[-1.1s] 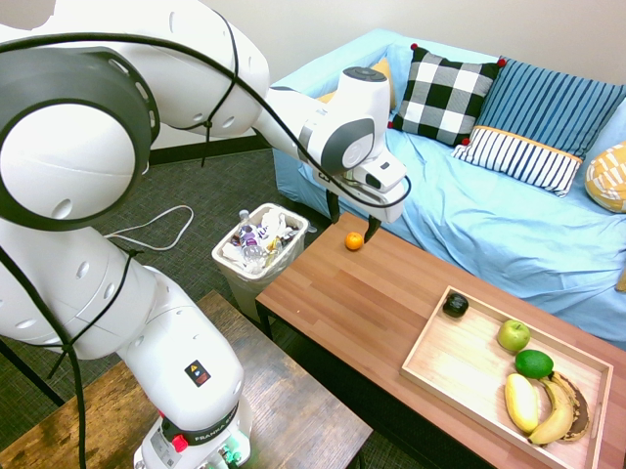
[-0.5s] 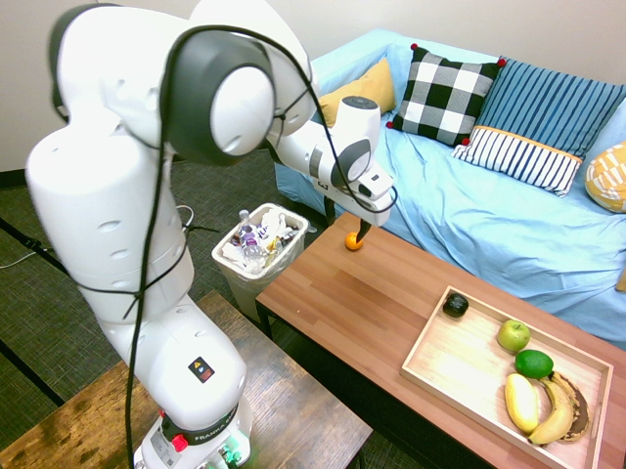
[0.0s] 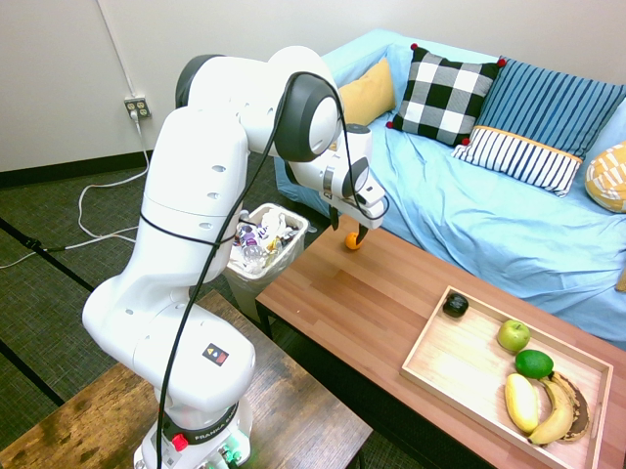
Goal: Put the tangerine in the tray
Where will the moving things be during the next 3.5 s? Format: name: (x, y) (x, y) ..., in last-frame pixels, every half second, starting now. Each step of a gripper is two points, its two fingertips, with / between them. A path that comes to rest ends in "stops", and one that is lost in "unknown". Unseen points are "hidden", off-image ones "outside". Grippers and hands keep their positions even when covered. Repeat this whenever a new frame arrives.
orange tangerine: (354, 240) (354, 240) (356, 238) (377, 240) (448, 276) (473, 305) (466, 329) (460, 353)
gripper: (359, 240)/(339, 227) (362, 245)/(344, 233) (362, 246)/(347, 235) (378, 229)/(369, 221) (458, 258)/(448, 247) (487, 333)/(477, 318) (470, 367)/(462, 352) (465, 366)/(457, 351)

